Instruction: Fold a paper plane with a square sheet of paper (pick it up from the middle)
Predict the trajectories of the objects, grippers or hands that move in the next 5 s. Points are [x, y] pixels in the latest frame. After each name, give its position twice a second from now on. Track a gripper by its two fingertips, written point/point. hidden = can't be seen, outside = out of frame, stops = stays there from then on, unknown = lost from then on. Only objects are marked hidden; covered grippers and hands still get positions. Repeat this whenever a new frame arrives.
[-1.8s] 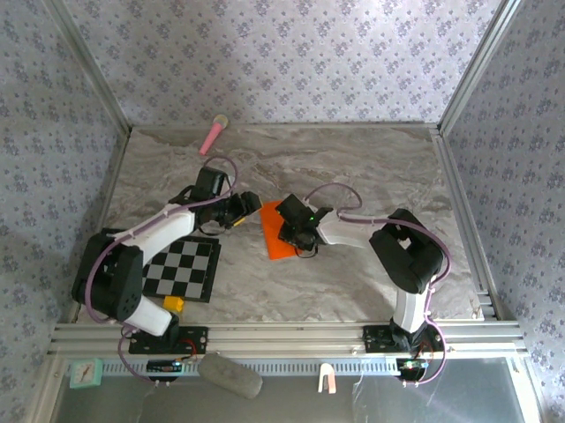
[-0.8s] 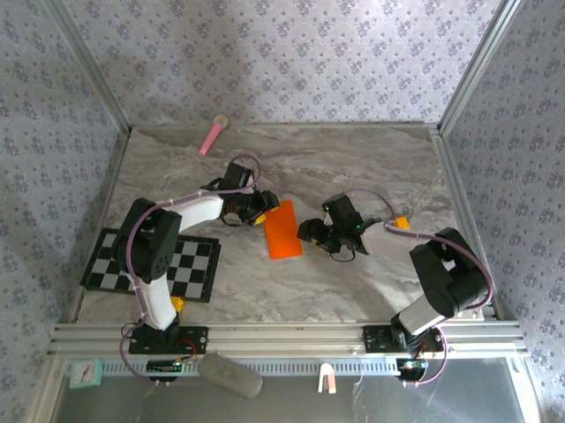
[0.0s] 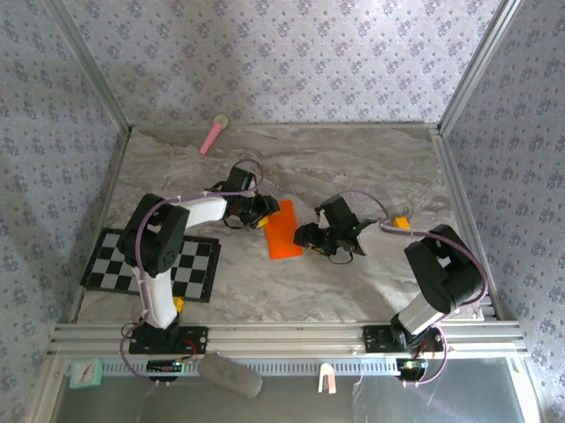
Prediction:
robot's right gripper: [295, 241]/[307, 246] [294, 248]/[306, 252] [292, 249]/[303, 253] [292, 244]/[300, 247] [295, 244]/[298, 246] [300, 247]/[300, 247] [302, 249]/[302, 249] [288, 241]/[288, 241] [285, 238]/[285, 238] stops

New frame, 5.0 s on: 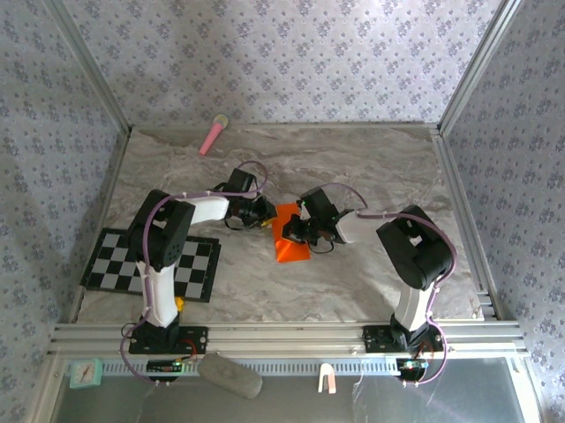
robot's left gripper: [273, 220]/[276, 218] [273, 220]/[276, 218] [274, 220]/[277, 218] [274, 220]/[277, 218] [263, 213]/[269, 208] [253, 219]/[259, 214] [273, 231]/[275, 230] [278, 231]/[278, 231] [277, 235]/[277, 235] [277, 234]/[277, 234] [280, 232]/[281, 231]

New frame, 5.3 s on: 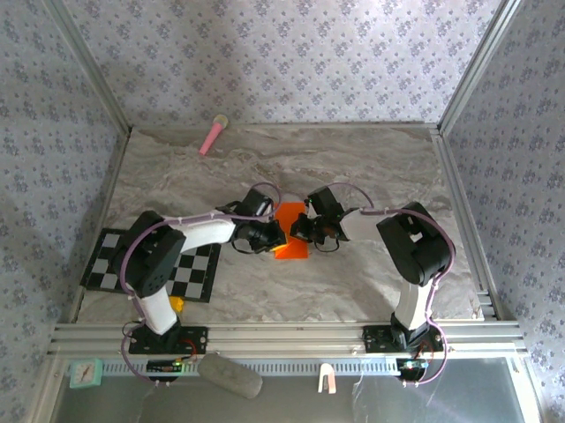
robot's left gripper: [282, 245]/[285, 244] [286, 248]/[288, 246] [283, 250]/[285, 249] [282, 251]/[284, 251] [279, 255]/[280, 255] [270, 256]/[271, 256] [278, 250]/[279, 250] stops
robot's right gripper: [292, 235]/[292, 235] [292, 234]/[292, 234] [292, 234]/[292, 234] [292, 234]/[292, 234] [292, 234]/[292, 234] [292, 234]/[292, 234] [291, 234]/[291, 234] [291, 231]/[293, 232] [285, 242]/[285, 242] [284, 245]/[284, 245] [292, 237]/[292, 237]

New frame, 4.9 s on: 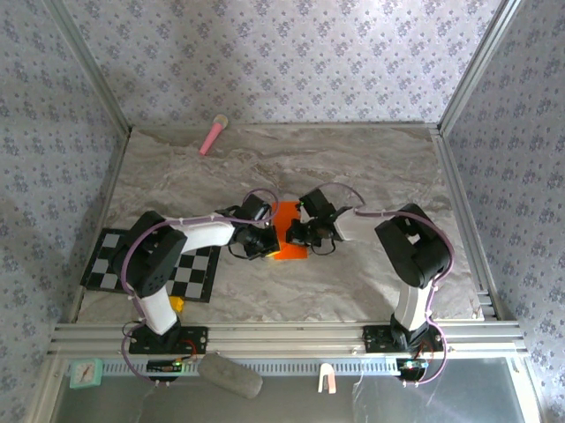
robot's left gripper: [276, 253]/[277, 252] [276, 252]/[277, 252] [276, 253]/[276, 253] [275, 254]/[275, 253] [270, 262]/[270, 262] [274, 234]/[277, 233] [277, 231]/[280, 231] [274, 236]/[276, 235] stops
robot's right gripper: [289, 240]/[289, 240] [304, 227]/[304, 227] [302, 219]/[302, 219] [287, 238]/[287, 238] [287, 237]/[287, 237] [287, 230]/[290, 231] [297, 230]/[306, 236] [294, 232]/[304, 239] [291, 235]/[298, 239] [289, 235]/[295, 239] [286, 233]/[290, 236]

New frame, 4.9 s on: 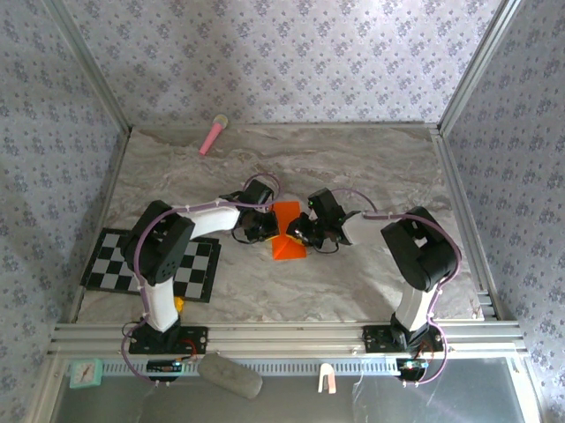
orange sheet of paper: [287, 230] [286, 230] [285, 211] [280, 193] [282, 183] [280, 186] [255, 181] [252, 202] [260, 219] [263, 223] [265, 224]
robot's left gripper: [274, 236]/[276, 235] [274, 236]/[276, 235] [247, 219]/[262, 208] [263, 211]/[276, 193] [275, 198]/[280, 189] [275, 197]/[276, 196] [255, 196]/[256, 196] [247, 209]/[248, 210] [268, 230]/[275, 232] [251, 214]/[270, 209] [212, 225]/[237, 208]
robot's right gripper: [288, 234]/[292, 237] [287, 236]/[288, 237] [288, 218]/[288, 218] [286, 194]/[286, 194] [285, 187]/[285, 187] [289, 187]/[292, 192] [320, 188]/[338, 196] [345, 192]/[365, 204] [358, 195]/[377, 209] [327, 205]/[345, 215] [264, 225]/[279, 230]

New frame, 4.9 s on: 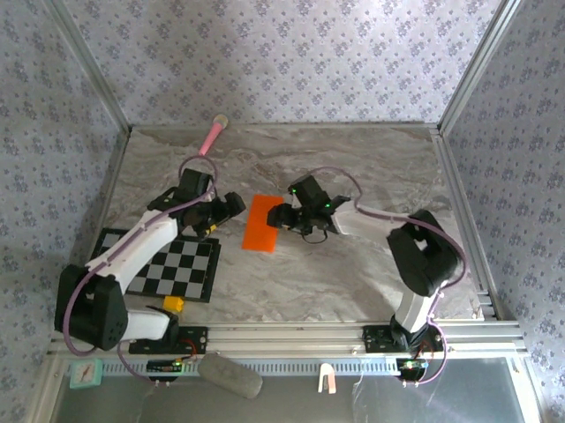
orange sheet of paper: [263, 223] [273, 226] [282, 229] [285, 231] stops
robot's left gripper: [216, 225]/[241, 209] [214, 224]/[237, 206] [228, 228]/[251, 212] [252, 237]/[273, 223] [260, 247]/[279, 235] [264, 250]/[277, 242] [267, 253]/[277, 247] [266, 253]/[276, 248] [267, 254]/[276, 248] [272, 250]/[281, 245] [274, 244]/[281, 238]
robot's right gripper: [271, 221]/[286, 226] [259, 228]/[273, 232] [284, 238]/[298, 240] [288, 224]/[301, 227] [290, 232]/[302, 235] [291, 232]/[301, 236] [291, 232]/[299, 234] [287, 232]/[294, 235] [290, 236]/[297, 239] stops

